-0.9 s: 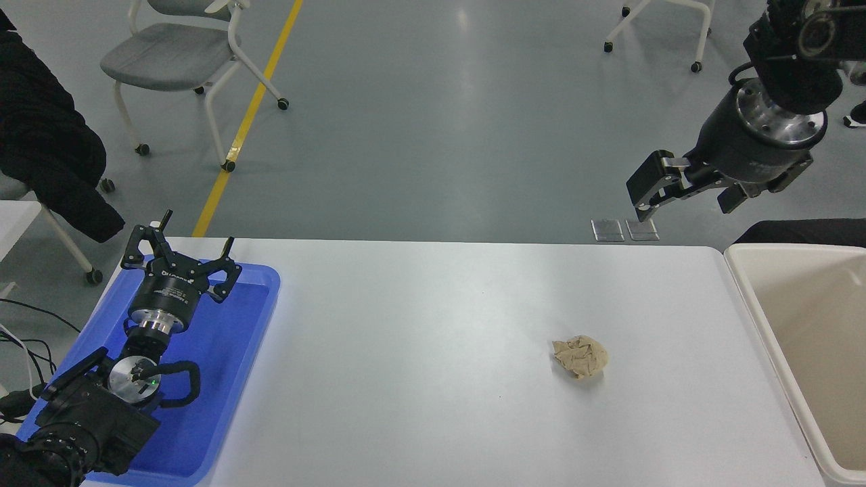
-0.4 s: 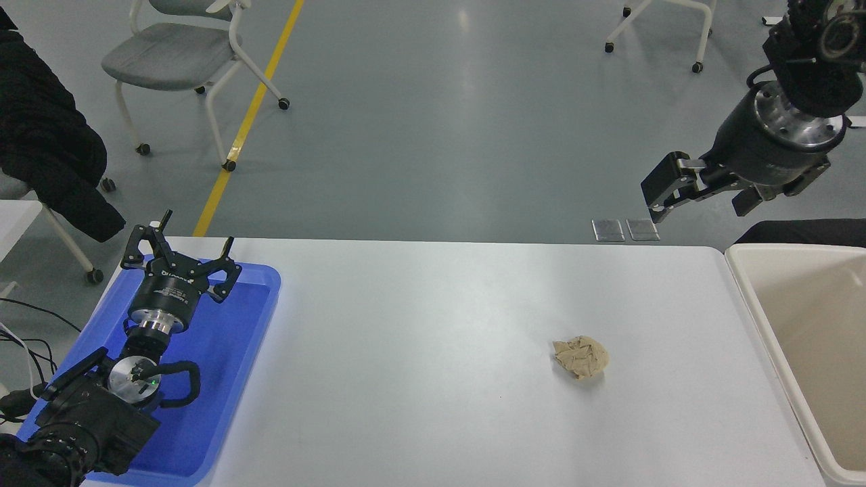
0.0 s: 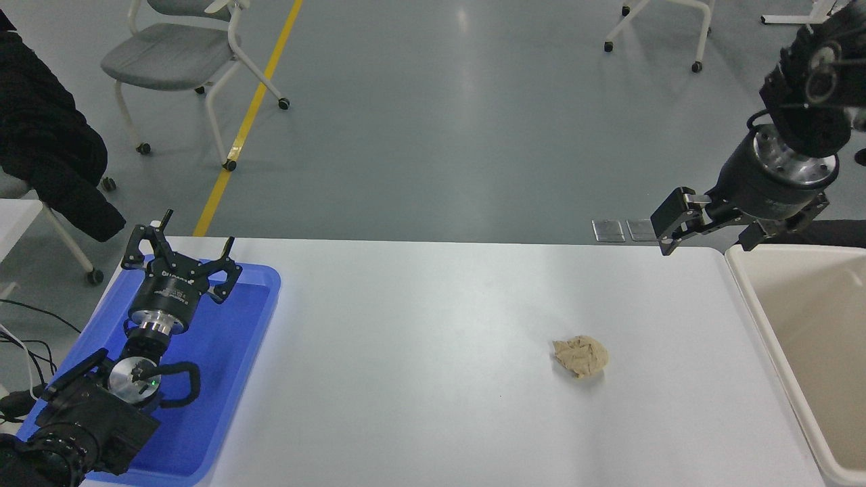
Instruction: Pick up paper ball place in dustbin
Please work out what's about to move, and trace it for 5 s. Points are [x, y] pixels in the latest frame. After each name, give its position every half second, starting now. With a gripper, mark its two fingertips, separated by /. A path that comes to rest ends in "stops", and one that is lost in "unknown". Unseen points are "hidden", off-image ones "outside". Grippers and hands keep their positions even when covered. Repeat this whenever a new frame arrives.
crumpled brown paper ball: [580, 357] [580, 357] [580, 357] [580, 357] [574, 358] [584, 337] [644, 269] [702, 227] hidden hidden [854, 353]
robot's right gripper: [670, 245]/[745, 242] [646, 296]/[709, 298] [588, 323]/[641, 329] [551, 342]/[601, 350] [561, 355]/[579, 358] [579, 336]/[579, 336] [635, 267]/[635, 267] [682, 218]/[682, 218] [821, 204]/[821, 204] outside [865, 347]/[865, 347]

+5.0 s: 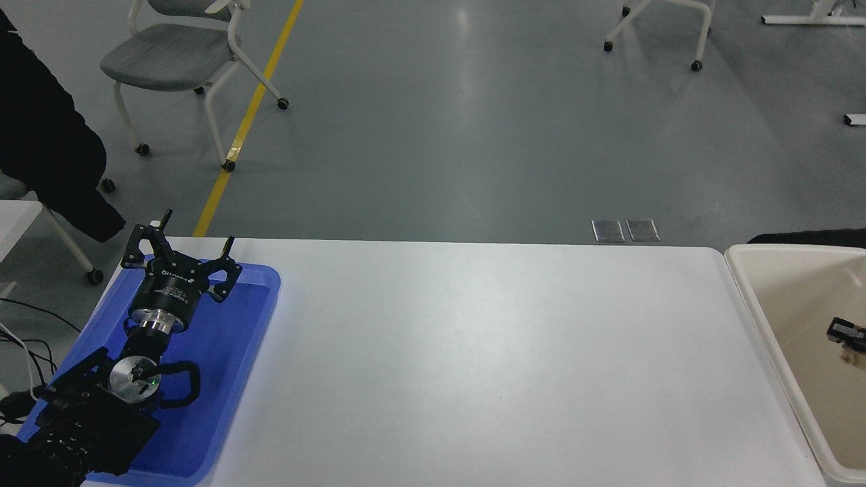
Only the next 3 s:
crumpled brown paper ball: [854, 353] [822, 365] [804, 376] hidden hidden hidden hidden
robot's right gripper: [864, 348]/[864, 348] [807, 345]/[865, 380] [804, 339]/[859, 376] [756, 263]/[775, 311] [598, 193]/[576, 243] [568, 216]/[530, 256] [624, 242]/[581, 275]

